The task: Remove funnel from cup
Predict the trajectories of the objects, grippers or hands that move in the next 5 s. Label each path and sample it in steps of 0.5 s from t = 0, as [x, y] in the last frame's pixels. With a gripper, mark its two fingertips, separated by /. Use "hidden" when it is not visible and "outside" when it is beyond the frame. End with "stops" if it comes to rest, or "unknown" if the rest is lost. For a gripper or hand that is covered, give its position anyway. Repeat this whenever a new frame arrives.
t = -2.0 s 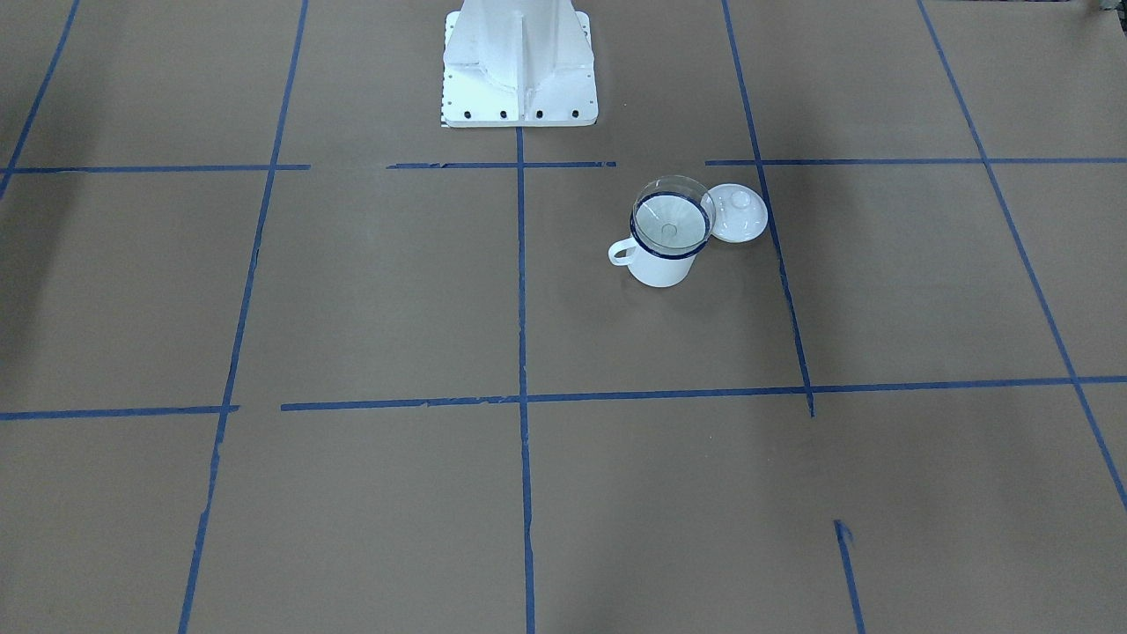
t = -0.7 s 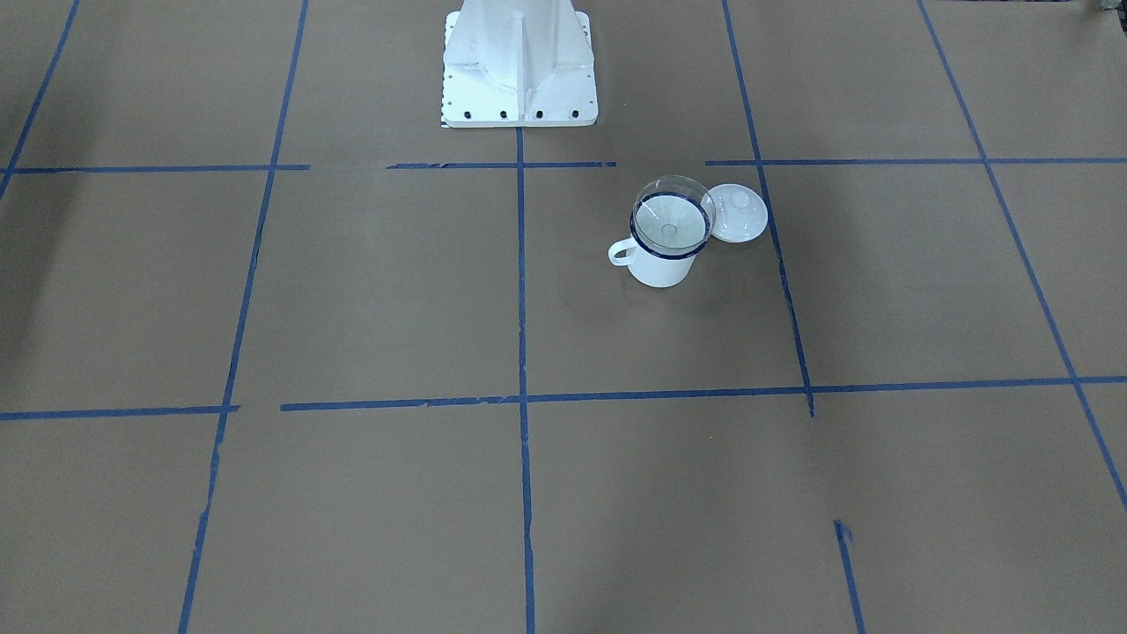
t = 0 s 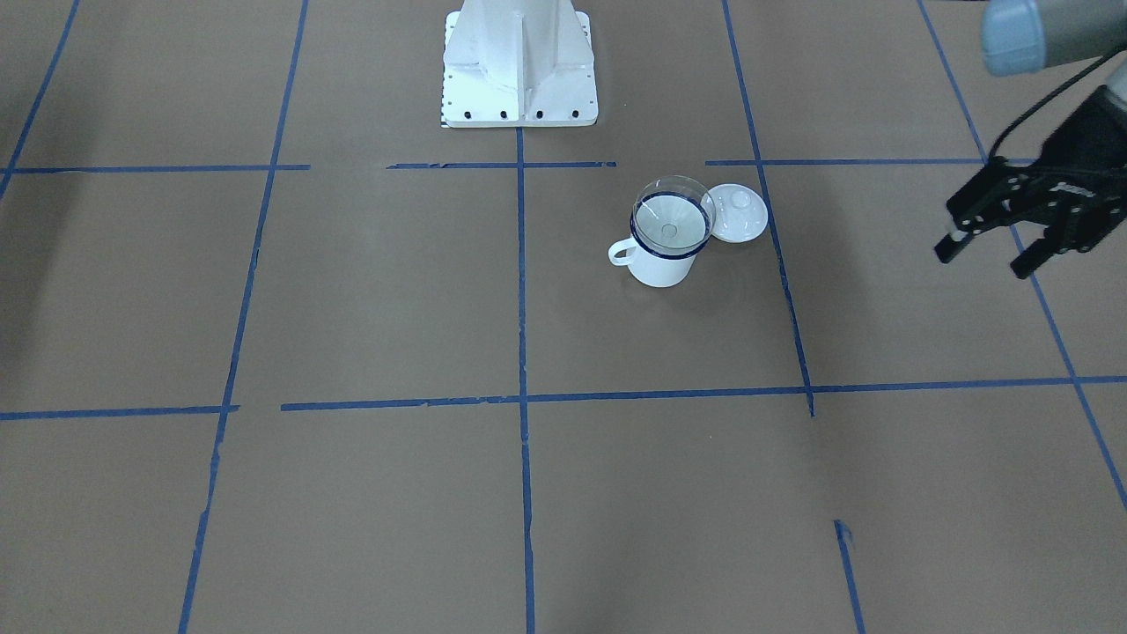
clear plastic funnel: [673, 215] [673, 215] [673, 215] [673, 215] [673, 215] [673, 215] [677, 211] [714, 181] [721, 256] [718, 371] [734, 471]
robot's left gripper: [1018, 275]/[945, 260] [779, 255]/[710, 260] [684, 226]/[624, 236] [657, 224]/[618, 230] [650, 224]/[623, 228] [648, 225]/[626, 229] [639, 221]/[637, 221] [663, 175]/[661, 175] [695, 223]/[693, 224] [704, 382]/[703, 384] [731, 488]/[731, 489]

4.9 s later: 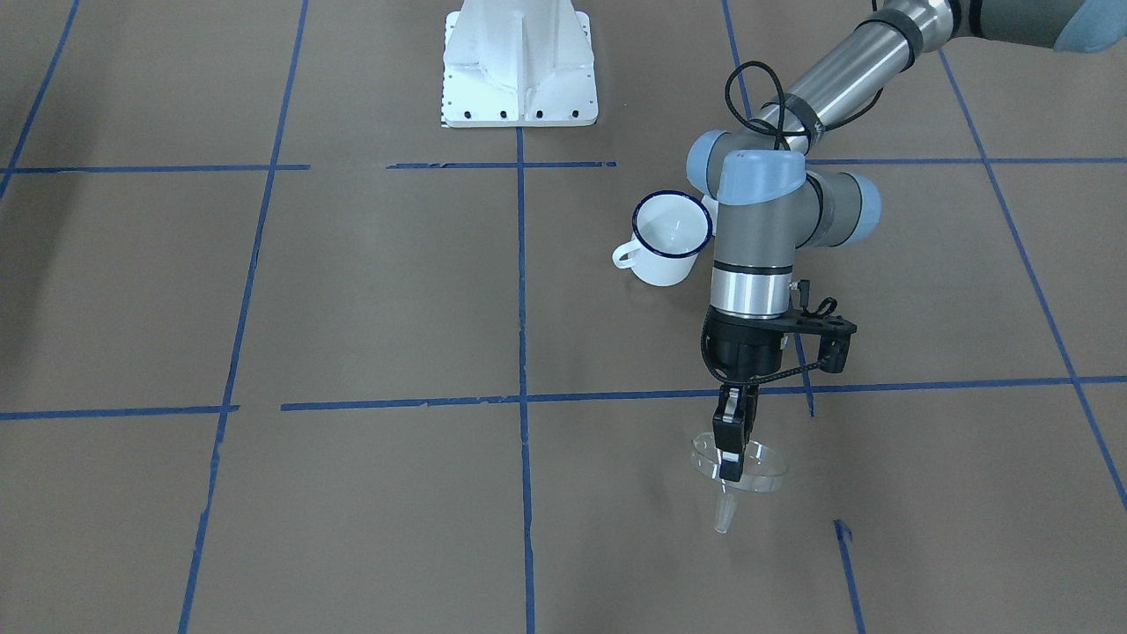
clear plastic funnel: [736, 468] [726, 482] [716, 492] [709, 493] stops
robot's left gripper: [731, 477]/[730, 478] [727, 506]/[726, 508] [722, 493]/[715, 506] [709, 443]/[681, 464] [740, 319]/[686, 319] [814, 203]/[757, 188] [805, 176]/[751, 171] [788, 195]/[736, 196] [765, 204]/[717, 206] stops

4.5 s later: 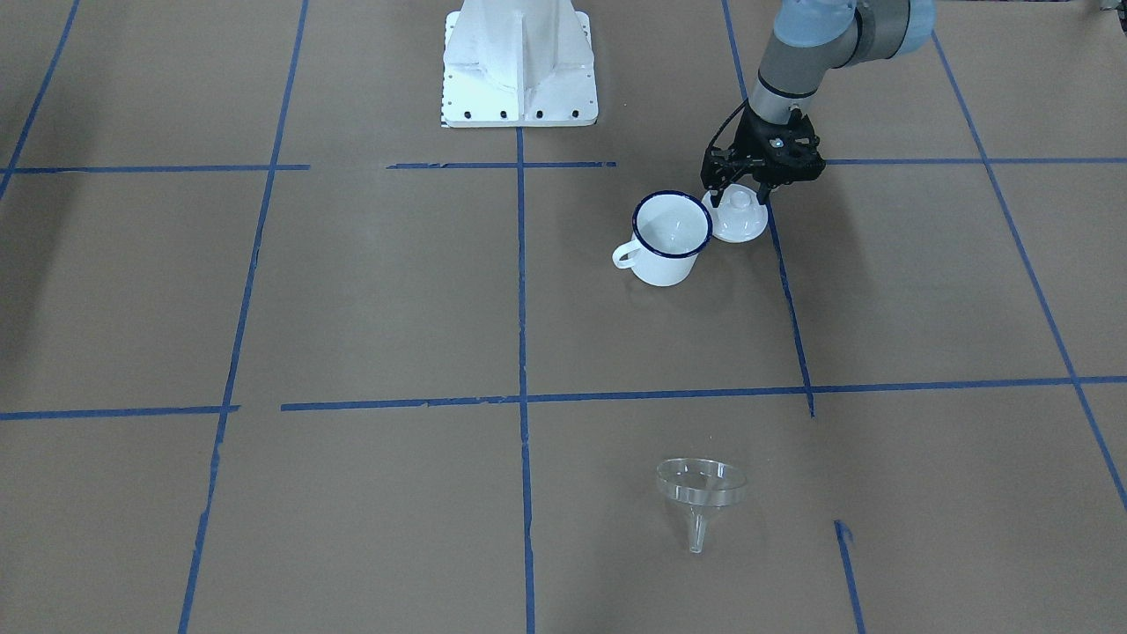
white round lid: [734, 213] [737, 205] [741, 197] [738, 191] [711, 198] [685, 204] [676, 212] [676, 219] stops
robot's left gripper: [759, 204]/[717, 206] [757, 205]/[718, 206] [750, 205]/[729, 206] [766, 169]/[743, 168] [741, 140]/[717, 140] [698, 186]/[674, 188] [692, 206]/[668, 208] stops

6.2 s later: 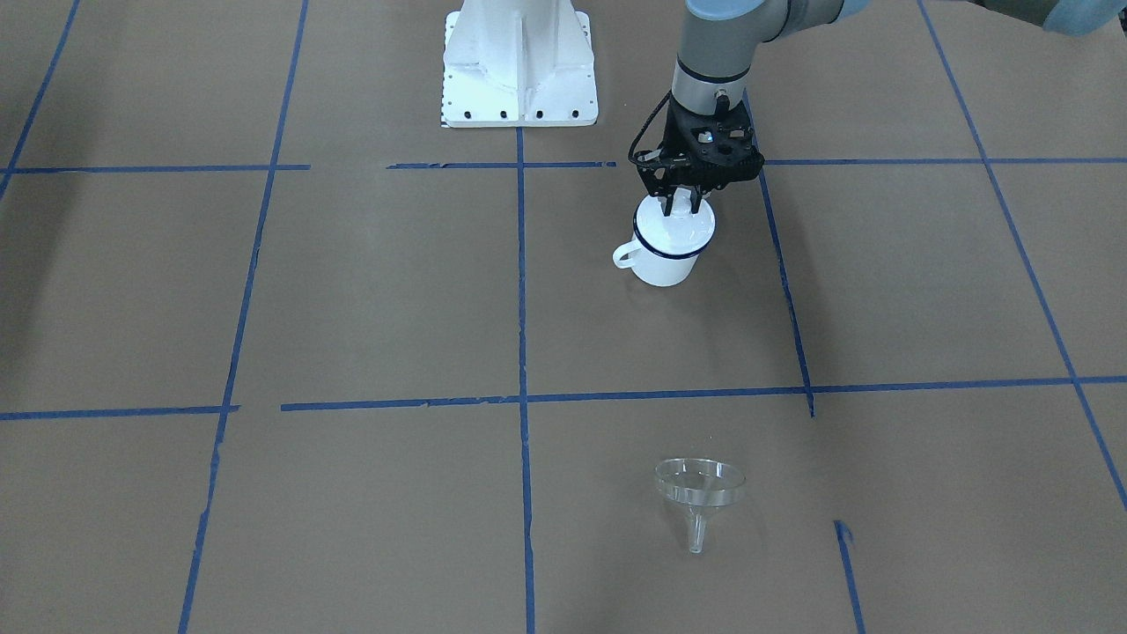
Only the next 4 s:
robot's left gripper: [692, 212]/[668, 214] [691, 211]/[667, 213] [703, 208]/[658, 212] [734, 200]/[669, 197] [921, 227]/[849, 215] outside/[1100, 205] outside outside outside

